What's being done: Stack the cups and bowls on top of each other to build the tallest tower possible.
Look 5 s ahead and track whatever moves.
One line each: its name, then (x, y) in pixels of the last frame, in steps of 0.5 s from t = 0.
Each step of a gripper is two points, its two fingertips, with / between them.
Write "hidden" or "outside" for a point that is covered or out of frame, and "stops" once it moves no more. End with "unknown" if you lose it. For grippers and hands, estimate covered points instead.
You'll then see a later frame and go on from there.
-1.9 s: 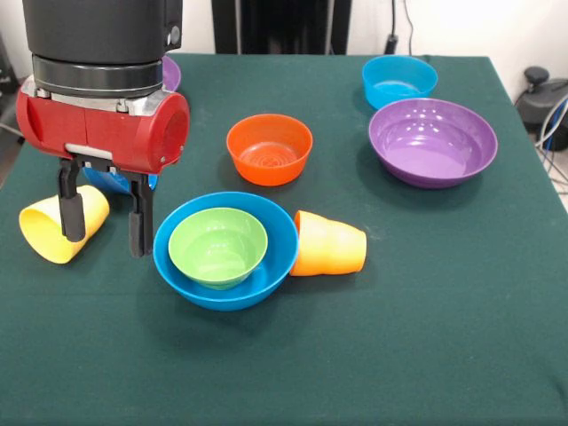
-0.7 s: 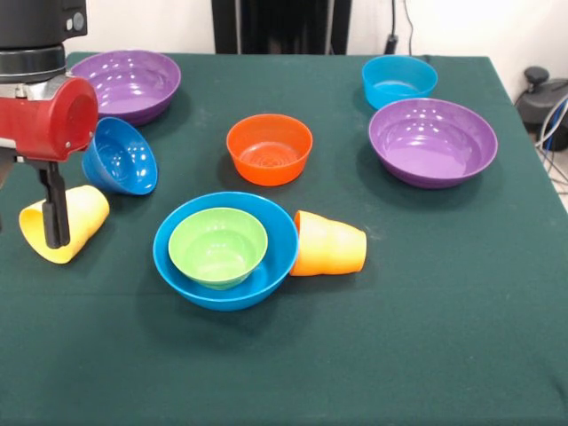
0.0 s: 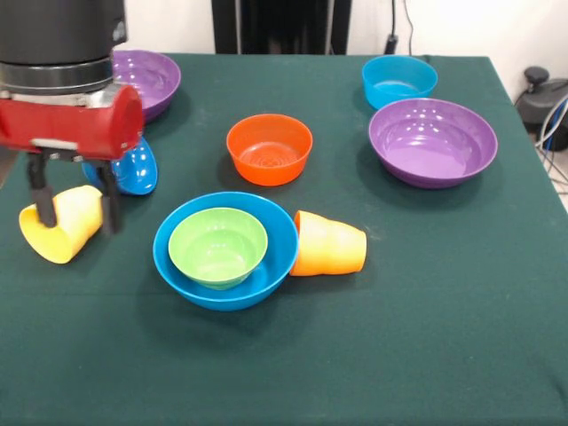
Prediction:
gripper: (99, 234)/(52, 228) (159, 184)/(115, 180) (179, 136)/(135, 134) (199, 109)/(152, 107) (290, 101)/(242, 101) (364, 127)/(318, 129) (338, 177)/(294, 180) (307, 199)/(267, 200) (283, 180)/(239, 179) (282, 138)/(232, 135) (279, 123)/(229, 119)

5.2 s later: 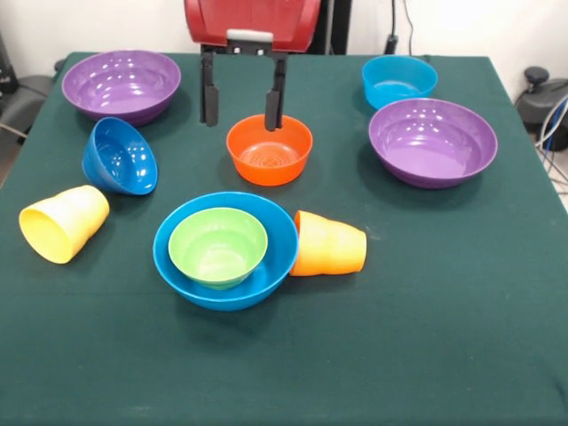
orange bowl: (269, 149) (269, 149) (269, 149) (269, 149) (269, 149) (269, 149) (271, 150) (272, 151) (275, 152) (277, 154) (277, 157)
gripper: (266, 128)/(221, 124) (240, 132)/(199, 128) (242, 130)/(205, 126) (240, 124)/(205, 120) (239, 130)/(206, 126) (248, 145)/(217, 142) (262, 162)/(233, 160) (261, 176)/(233, 174) (259, 177)/(234, 175) (247, 177)/(243, 177) (246, 177)/(242, 176)

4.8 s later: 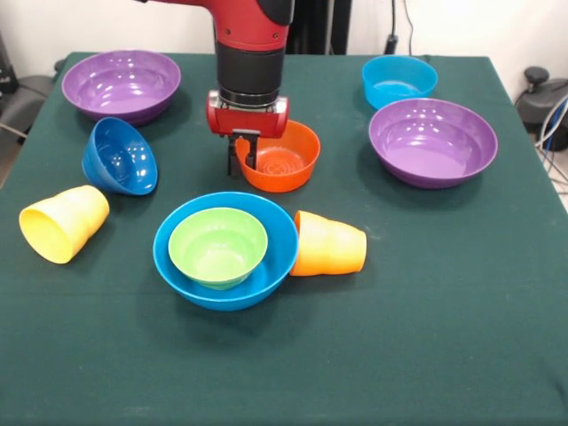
orange bowl: (278, 155) (276, 161) (270, 169) (272, 182) (279, 188) (283, 180) (285, 174) (281, 174) (270, 187) (271, 200) (273, 221)
green bowl: (217, 248) (217, 248) (217, 248) (211, 264) (208, 274) stops
large blue bowl: (225, 250) (225, 250) (225, 250) (218, 269) (214, 280) stops
orange cup: (327, 245) (327, 245) (327, 245) (327, 252) (330, 268) (331, 274) (330, 271) (329, 263) (328, 257) (327, 250) (326, 243)
gripper: (247, 177)/(242, 176) (243, 176)/(239, 176) (230, 176)/(230, 176) (229, 194)/(229, 194) (234, 200)/(234, 200) (241, 189)/(241, 189) (239, 181)/(239, 181) (239, 179)/(239, 179) (226, 191)/(226, 191) (219, 206)/(219, 206) (223, 225)/(223, 225)

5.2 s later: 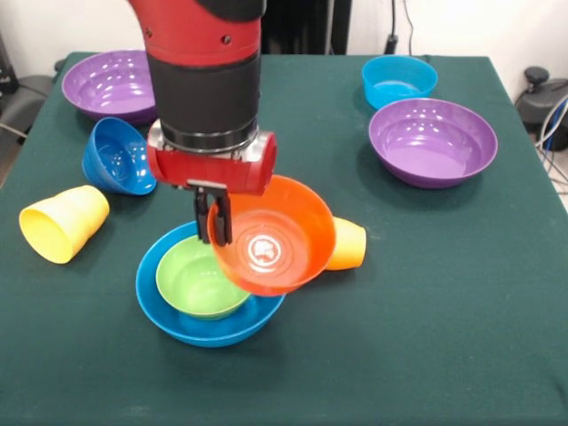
orange bowl: (271, 235) (244, 262) (213, 264) (223, 259) (239, 258) (239, 253) (216, 257) (210, 257) stops
green bowl: (208, 276) (208, 276) (208, 276) (213, 274) (214, 274) (218, 272) (216, 273) stops
gripper: (217, 245)/(217, 245) (194, 270)/(194, 270) (173, 262)/(173, 262) (181, 257)/(181, 257) (199, 250)/(199, 250) (207, 246)/(193, 243) (207, 251)/(168, 242) (191, 259)/(152, 249) (188, 236)/(147, 225) (178, 198)/(131, 186) (142, 171)/(93, 158)

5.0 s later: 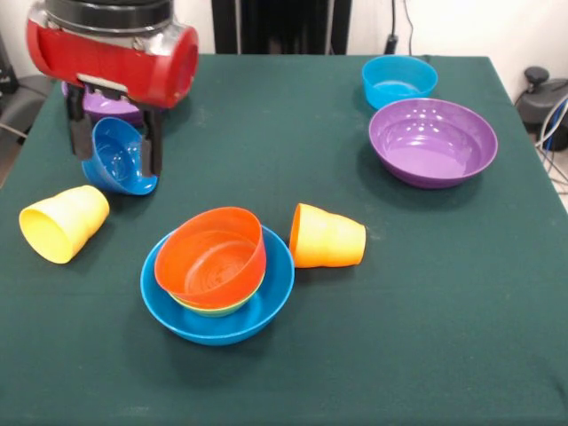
gripper: (144, 173)/(95, 159) (158, 166)/(108, 154) (230, 174)/(180, 165) (271, 175)/(224, 170) (295, 174)/(249, 171) (370, 189)/(320, 188) (518, 256)/(460, 257) (548, 317)/(494, 319) (467, 302)/(419, 301) (402, 276)/(354, 275) (425, 243)/(375, 241)

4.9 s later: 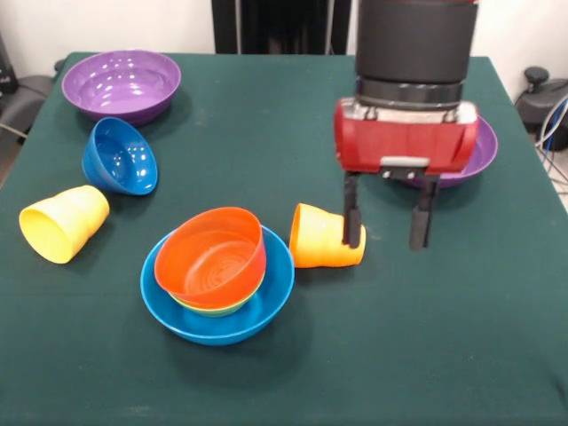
gripper: (415, 249)/(365, 246) (456, 225)/(406, 224) (428, 199)/(378, 196) (349, 192)/(301, 188) (284, 180)/(238, 174) (304, 169)/(261, 163) (355, 139)/(313, 133) (365, 126)/(324, 121) (372, 123)/(332, 118) (382, 125)/(344, 121) (383, 124)/(347, 120)

